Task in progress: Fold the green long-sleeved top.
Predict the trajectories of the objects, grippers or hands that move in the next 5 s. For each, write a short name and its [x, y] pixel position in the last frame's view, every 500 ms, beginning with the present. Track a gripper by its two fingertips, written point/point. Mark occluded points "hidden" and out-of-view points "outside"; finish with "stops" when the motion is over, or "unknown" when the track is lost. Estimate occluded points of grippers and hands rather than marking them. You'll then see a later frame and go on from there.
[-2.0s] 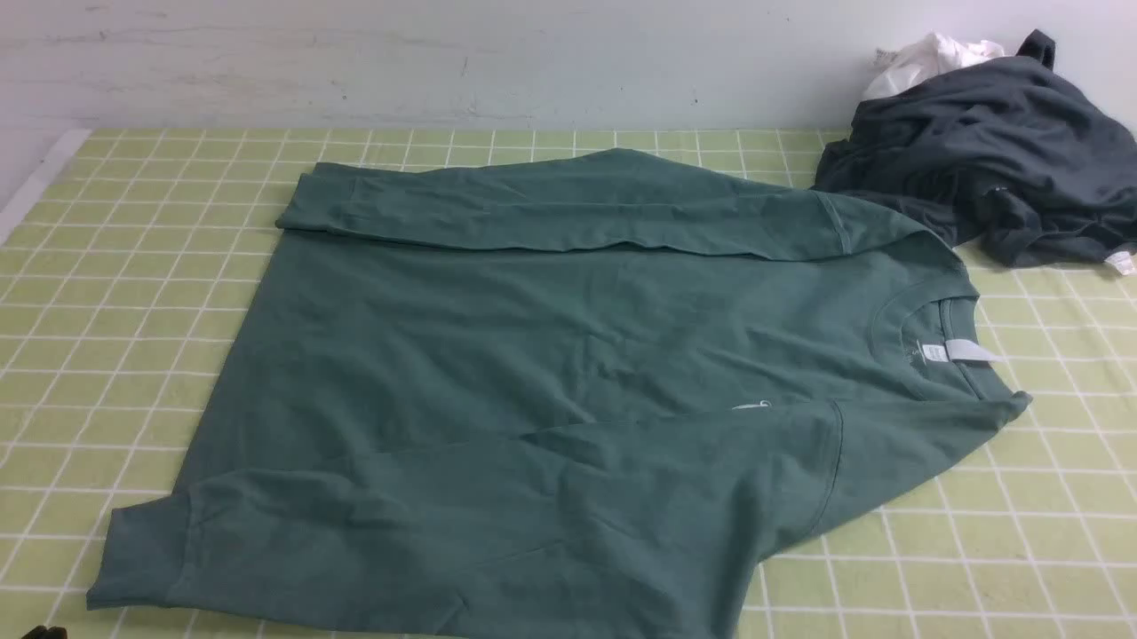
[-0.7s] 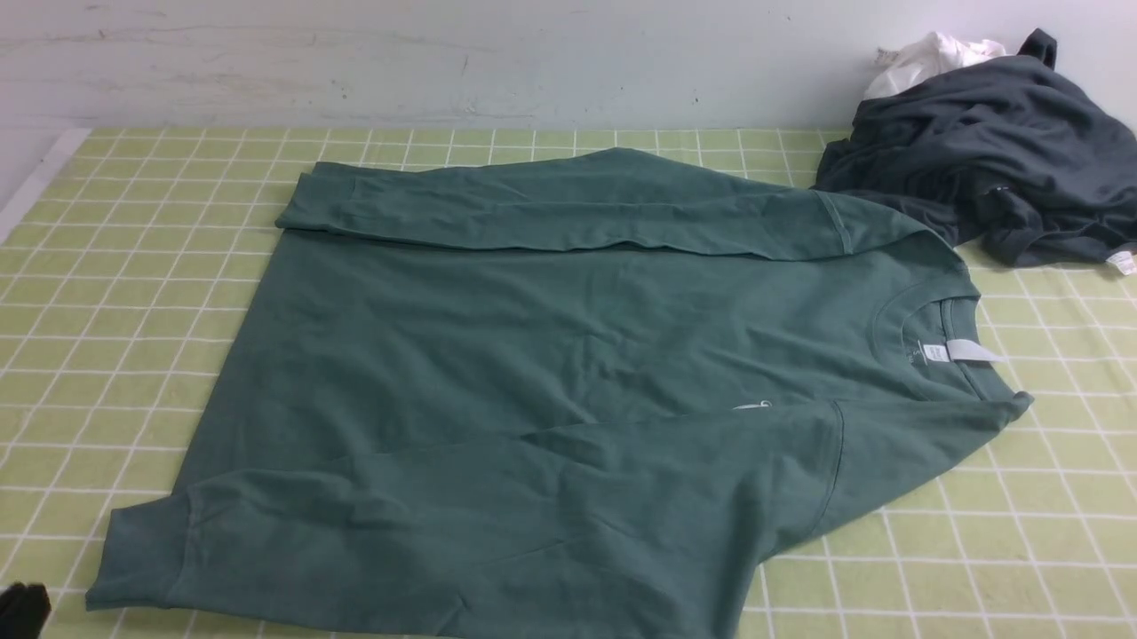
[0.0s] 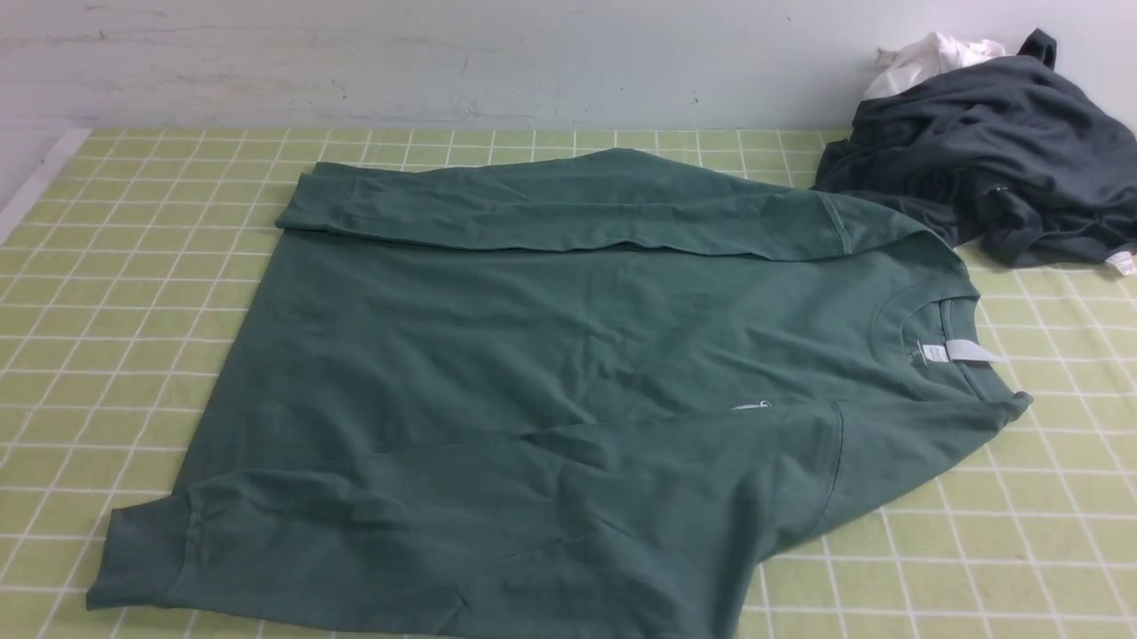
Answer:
green long-sleeved top: [540, 394] [540, 394] [540, 394] [546, 389] [548, 381] [533, 360] [542, 373] [542, 373] [542, 375] [541, 379] [537, 385]
robot's left gripper: outside [53, 427]/[53, 427] [63, 511]/[124, 499] [127, 526]/[155, 521] [202, 272]/[202, 272] [228, 36]/[228, 36] [238, 163]/[270, 166] [273, 221]/[317, 218] [292, 198]/[294, 198] [231, 234]/[233, 235] [197, 365]/[211, 367]
robot's right gripper: outside outside [911, 556]/[911, 556] [892, 556]/[892, 556] [890, 542]/[890, 542] [893, 538]/[893, 538] [881, 563]/[881, 563] [874, 586]/[874, 586] [872, 583]/[872, 583] stops

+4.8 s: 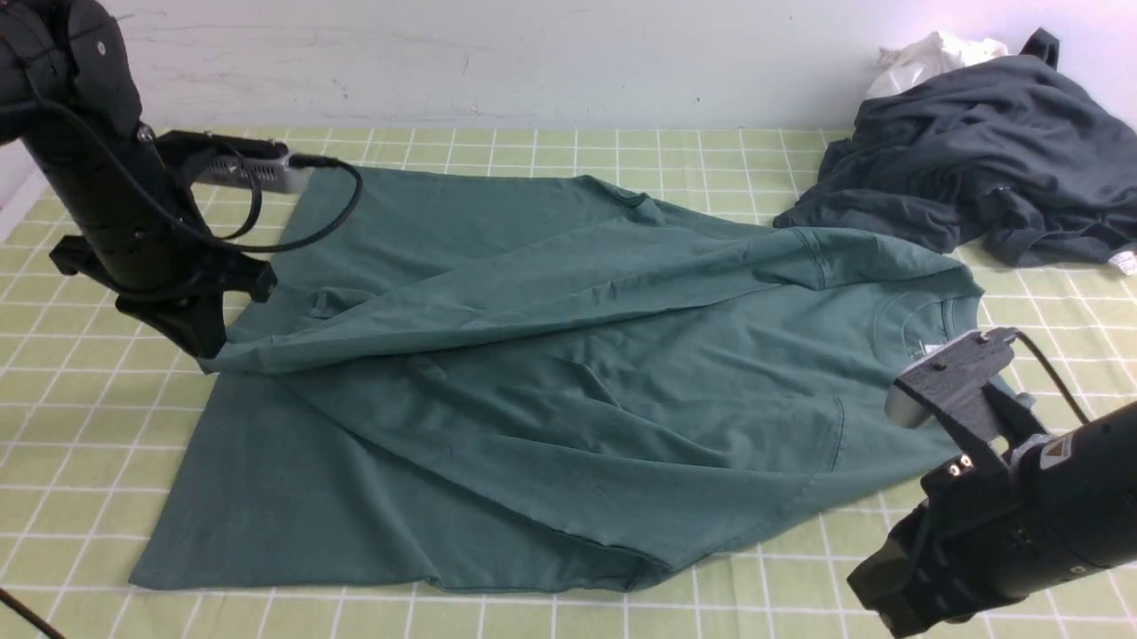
green long-sleeved top: [537, 385] [537, 385] [537, 385] [537, 385] [539, 384] [540, 383] [545, 380] [551, 375] [554, 372] [557, 355] [570, 317]
robot's left gripper: [204, 346]/[207, 347] [177, 371]/[236, 376] [190, 545]/[198, 609] [181, 579]/[182, 607] [174, 548]/[176, 564] [178, 555]/[181, 584] [182, 498]/[182, 499] [179, 505]/[179, 505] [183, 497]/[183, 498] [161, 503]/[161, 503] [209, 197]/[212, 199]
robot's right gripper: [866, 588]/[866, 587] [858, 602]/[858, 602] [803, 620]/[803, 620] [794, 631]/[794, 631] [791, 633]/[791, 633] [791, 634]/[791, 634] [800, 516]/[800, 516] [828, 479]/[825, 439] [852, 516]/[844, 488] [875, 482]/[875, 480] [872, 243]/[872, 241]

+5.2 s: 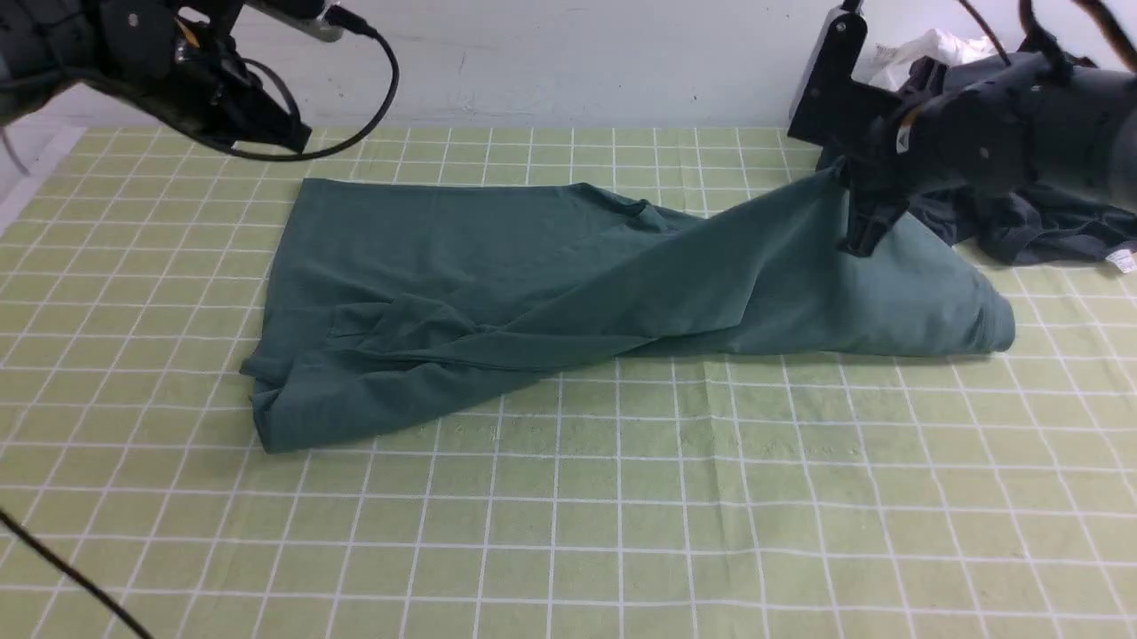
green long-sleeved top: [577, 298] [583, 298] [583, 297] [570, 276] [554, 244] [568, 241] [600, 260] [600, 265] [600, 266] [624, 265] [740, 260]
robot's left gripper: [251, 118]/[254, 119] [324, 326]/[341, 329] [342, 353]/[361, 355] [297, 176]/[298, 176] [269, 64]/[270, 65] [251, 82]/[266, 85] [278, 189]/[316, 191] [249, 290]/[249, 290] outside outside [7, 587]/[7, 587]
robot's right gripper: [850, 173]/[850, 172] [867, 224]/[868, 223] [855, 228]/[856, 227] [864, 237]/[865, 236] [843, 194]/[844, 193] [837, 180]/[859, 160] [844, 258]/[853, 253] [938, 309]/[954, 307] [965, 258]/[1009, 263] [917, 303]/[946, 307] outside

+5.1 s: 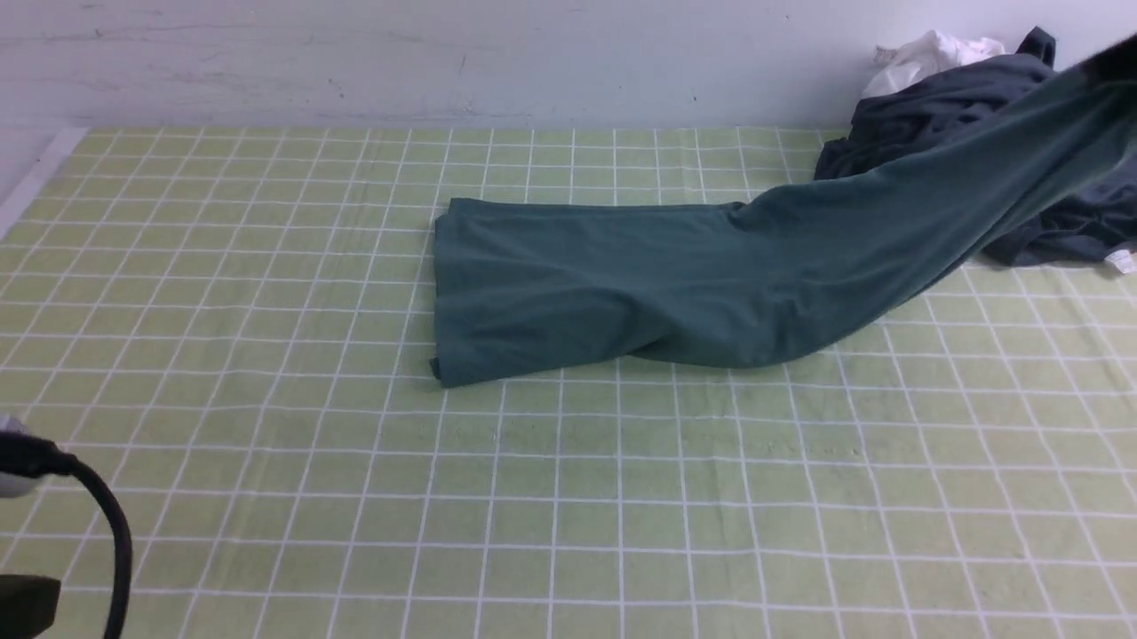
green long-sleeved top: [755, 259] [640, 280] [609, 287] stops
robot's left gripper: [27, 602]/[27, 602] [105, 568]/[105, 568] [111, 569]/[111, 569] [112, 547]/[112, 547] [3, 555]/[3, 555] outside outside outside outside outside outside
robot's right gripper: outside [572, 125]/[577, 123] [467, 101]/[504, 86] [468, 293]/[469, 292] outside [912, 315]/[912, 315] [1042, 475]/[1042, 475] [1078, 570]/[1078, 570] outside outside outside

